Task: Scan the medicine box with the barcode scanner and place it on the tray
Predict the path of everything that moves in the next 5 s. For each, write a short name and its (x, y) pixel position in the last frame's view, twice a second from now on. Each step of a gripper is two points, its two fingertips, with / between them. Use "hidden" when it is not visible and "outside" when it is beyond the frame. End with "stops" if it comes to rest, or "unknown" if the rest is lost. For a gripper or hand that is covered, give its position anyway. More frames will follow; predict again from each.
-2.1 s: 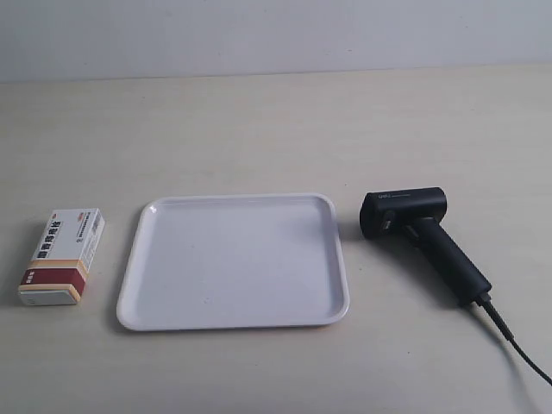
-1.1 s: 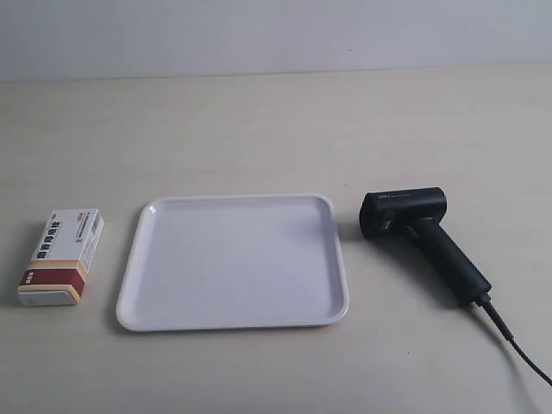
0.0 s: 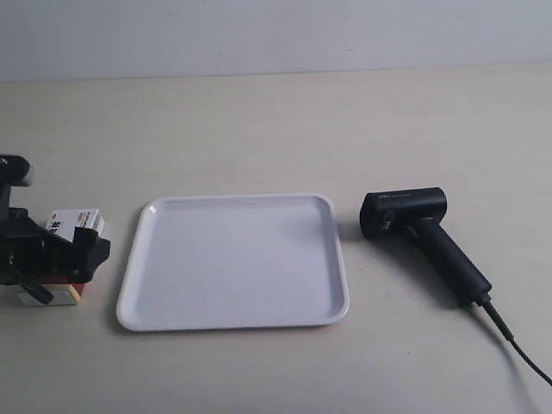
white and red medicine box: (62, 256) (79, 244) (210, 183) (210, 195) (209, 207) (206, 214) (205, 221) (211, 226) (214, 239) stops
black handheld barcode scanner: (426, 238) (426, 238) (426, 238) (426, 236) (429, 229) (447, 202) (463, 177) (470, 178) (480, 181) (481, 194) (480, 206)
robot's left gripper: (31, 243)/(110, 251) (63, 239)/(105, 248) (211, 165)/(222, 207) (214, 188)/(220, 231) (214, 189)/(219, 232) (210, 193)/(214, 238) (210, 201)/(213, 246) (221, 206)/(220, 254) (223, 220)/(222, 266) (223, 224)/(222, 269) (212, 217)/(210, 262)
robot's right gripper: outside outside (544, 191)/(545, 191) (403, 231)/(470, 229) (390, 229)/(433, 218) (417, 201)/(459, 175) (429, 180)/(469, 146) (427, 208)/(465, 176) (451, 189)/(495, 157) (437, 224)/(478, 196) (455, 212)/(499, 182)

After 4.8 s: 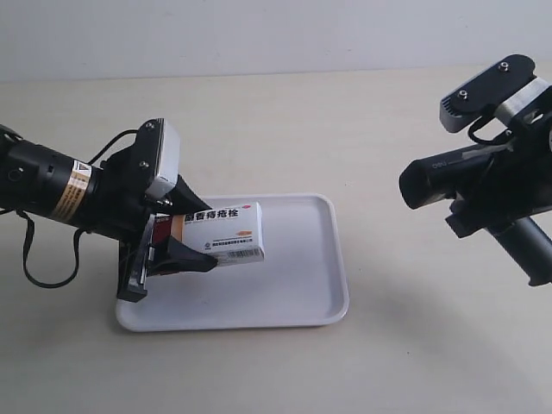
white and red medicine box: (208, 237) (216, 239) (219, 234) (222, 229) (215, 231) (205, 229) (202, 227) (202, 226) (202, 226) (202, 226) (211, 236)
black handheld barcode scanner: (481, 202) (479, 211) (477, 205) (475, 199) (473, 195) (459, 214) (443, 230) (440, 235) (436, 239) (478, 185) (463, 218)
robot's left gripper: (217, 220)/(216, 266) (229, 219)/(222, 269) (236, 223)/(233, 268) (233, 211)/(232, 255) (234, 219)/(231, 264) (213, 210)/(211, 253) (213, 210)/(211, 253) (213, 209)/(211, 252) (213, 209)/(211, 252) (213, 210)/(211, 253) (221, 219)/(221, 260)
robot's right gripper: (454, 211)/(498, 181) (449, 221)/(491, 191) (446, 218)/(490, 190) (450, 213)/(495, 184) (438, 209)/(479, 179) (432, 213)/(474, 186) (408, 249)/(446, 227) (400, 248)/(447, 226) (409, 245)/(448, 224) (448, 194)/(493, 166) (434, 228)/(475, 201)

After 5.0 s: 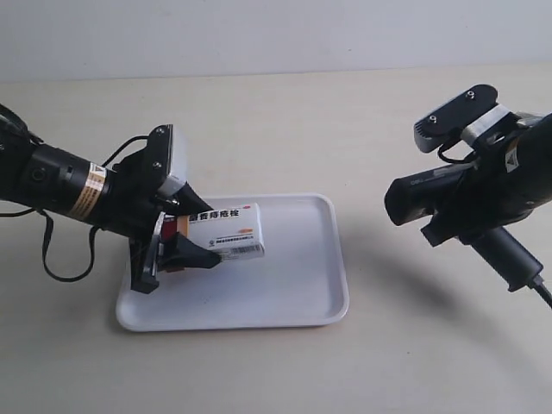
black handheld barcode scanner: (464, 218) (452, 215) (434, 201) (434, 196) (444, 204) (434, 225) stops
robot's left gripper: (219, 221)/(219, 262) (219, 216)/(222, 256) (228, 219)/(228, 260) (226, 215)/(225, 256) (220, 230)/(222, 268) (213, 218)/(223, 252) (205, 157)/(232, 214) (114, 191)/(114, 192) outside/(0, 231) outside outside
robot's right gripper: (435, 226)/(476, 199) (423, 223)/(464, 199) (405, 206)/(442, 180) (398, 206)/(435, 179) (416, 209)/(457, 191) (404, 228)/(445, 218) (414, 166)/(490, 157) outside outside stops

